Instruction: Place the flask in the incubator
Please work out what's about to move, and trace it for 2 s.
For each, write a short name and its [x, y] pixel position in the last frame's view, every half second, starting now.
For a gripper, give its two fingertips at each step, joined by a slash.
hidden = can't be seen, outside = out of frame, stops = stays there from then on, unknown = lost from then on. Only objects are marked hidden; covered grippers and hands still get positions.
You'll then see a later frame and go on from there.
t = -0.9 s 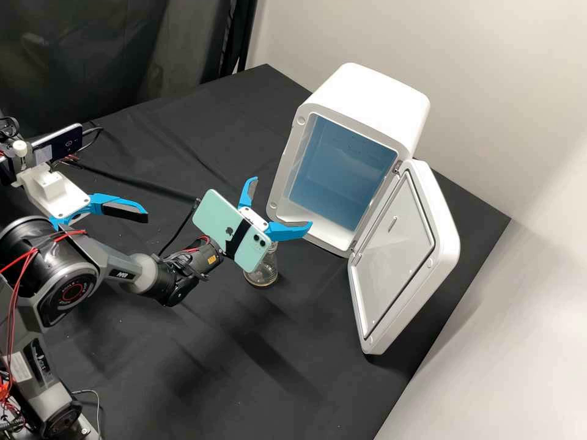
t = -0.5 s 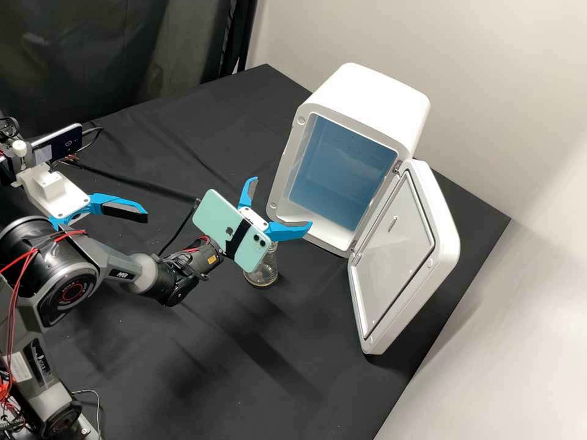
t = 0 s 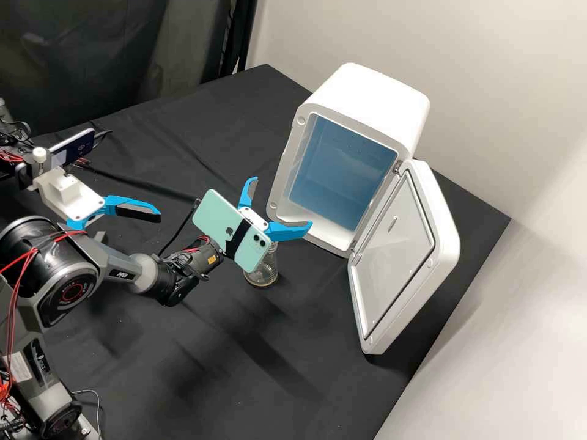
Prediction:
robot's left gripper: [86, 264]/[154, 214] [107, 263]/[166, 213] [152, 239]/[188, 191] [161, 234]/[193, 186] [173, 221]/[197, 174]

